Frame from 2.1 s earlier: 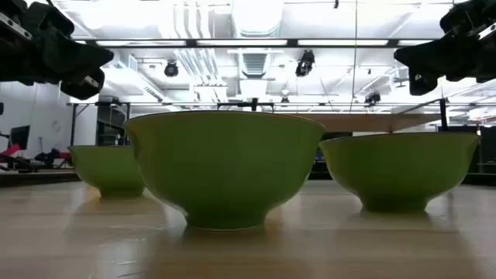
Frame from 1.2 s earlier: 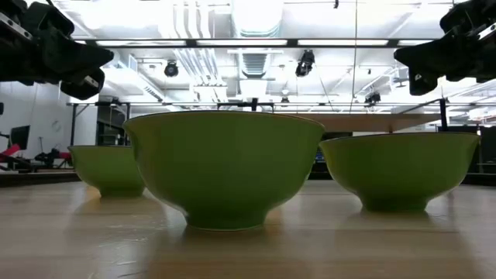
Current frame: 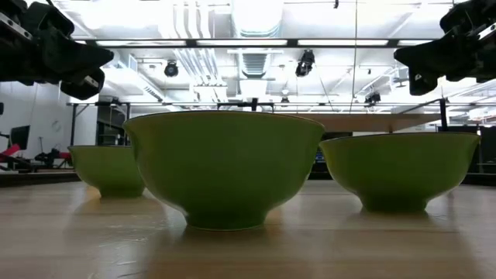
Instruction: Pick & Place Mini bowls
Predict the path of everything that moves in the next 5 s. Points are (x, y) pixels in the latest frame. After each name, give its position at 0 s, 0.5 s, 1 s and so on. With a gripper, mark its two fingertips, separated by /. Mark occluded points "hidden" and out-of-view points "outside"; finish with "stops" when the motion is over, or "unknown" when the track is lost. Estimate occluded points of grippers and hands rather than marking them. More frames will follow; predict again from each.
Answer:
green ceramic bowl: (398, 170) (398, 170) (398, 170) (398, 170) (398, 170) (398, 170) (398, 170) (398, 168) (391, 170) (378, 167) (312, 96)
robot's right gripper: (395, 55)/(395, 55) (390, 44)/(390, 44) (380, 91)/(380, 91) (366, 80)/(367, 80) (356, 98)/(361, 111) (360, 124)/(365, 136) (348, 132)/(348, 138) (375, 152)/(371, 155) (381, 164)/(379, 166) (362, 148)/(362, 148) (325, 99)/(325, 99)

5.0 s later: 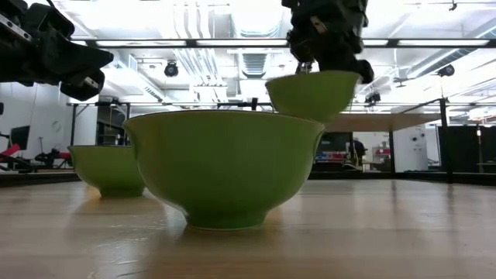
green ceramic bowl: (312, 96) (317, 74) (338, 77) (354, 89) (369, 98) (375, 100) (382, 103) stops
robot's right gripper: (325, 99)/(325, 99) (328, 72)/(329, 72) (372, 78)/(372, 78) (385, 92)/(386, 93) (386, 94)/(387, 94) (400, 91)/(401, 91) (405, 104)/(406, 104) (406, 101)/(408, 101) (403, 101)/(409, 102) (389, 93)/(403, 97) (388, 89)/(403, 95)

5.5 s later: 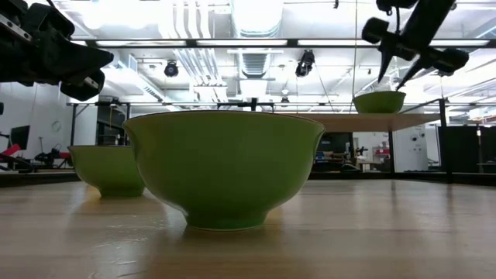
green ceramic bowl: (224, 168) (224, 168) (224, 168) (224, 168) (224, 168) (225, 168) (228, 168) (218, 127) (216, 56) (240, 9) (265, 6)
robot's right gripper: (378, 82)/(394, 89) (328, 52)/(341, 66) outside/(266, 24) (275, 34)/(293, 64) (254, 102)/(272, 123) (259, 140)/(274, 154) (261, 155)/(267, 161) (257, 137)/(257, 138) (245, 70)/(245, 71) (263, 27)/(263, 28) (283, 19)/(283, 19)

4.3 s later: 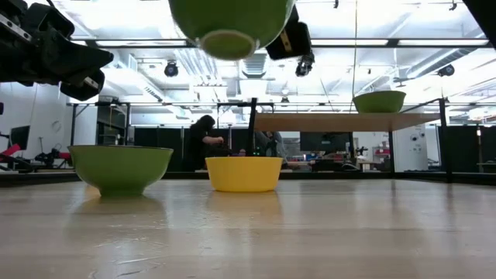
green ceramic bowl: (231, 11) (253, 5) (283, 7) (312, 19) (345, 45) (370, 70) (376, 86) (377, 91) (379, 97) stops
robot's right gripper: (258, 35)/(258, 35) (272, 19)/(273, 20) (300, 13)/(300, 14) (332, 18)/(332, 19) (363, 44)/(363, 44) (397, 66)/(397, 66) (396, 81)/(396, 81) (396, 86)/(397, 86) (397, 92)/(406, 93) (400, 91)/(412, 92) (398, 70)/(408, 72)

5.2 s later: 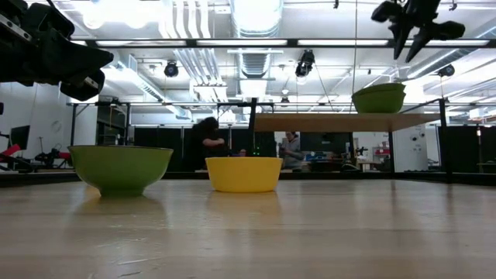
robot's left gripper: (108, 66)/(108, 66) (112, 50)/(112, 50) (115, 32)/(115, 32) (115, 29)/(115, 29) (117, 32)/(117, 32) (119, 50)/(119, 50) (112, 83)/(113, 79) (115, 103)/(122, 92) (116, 137)/(123, 132) (111, 154)/(117, 149) (108, 166)/(112, 164)
robot's right gripper: (395, 60)/(404, 63) (372, 20)/(372, 20) (348, 5)/(348, 5) (345, 15)/(345, 15) (372, 31)/(372, 31) (394, 27)/(393, 27) (401, 39)/(401, 39) (400, 66)/(400, 66) stops

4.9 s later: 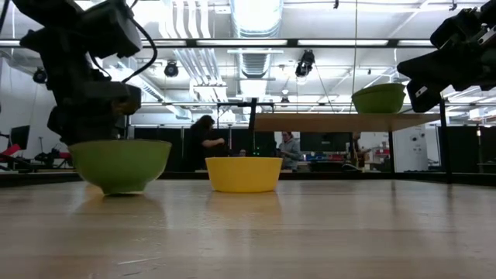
green ceramic bowl: (120, 166) (136, 158) (179, 91) (221, 61) (247, 78) (256, 85) (266, 92) (267, 94) (272, 96) (279, 76) (323, 54)
robot's left gripper: (106, 167)/(110, 164) (125, 156)/(125, 156) (173, 97)/(173, 97) (207, 75)/(207, 75) (233, 88)/(233, 88) (248, 96)/(249, 96) (250, 98)/(250, 98) (246, 99)/(247, 99) (249, 97)/(250, 96) (263, 71)/(272, 60) (258, 5)/outside
robot's right gripper: (399, 68)/(399, 68) (399, 68)/(399, 68) (394, 71)/(394, 71) (380, 82)/(380, 83) (379, 71)/(379, 71) (377, 49)/(378, 50) (332, 75)/(342, 94) (292, 87)/(303, 102) (300, 104)/(301, 106) (304, 101)/(304, 101) (358, 86)/(358, 86)

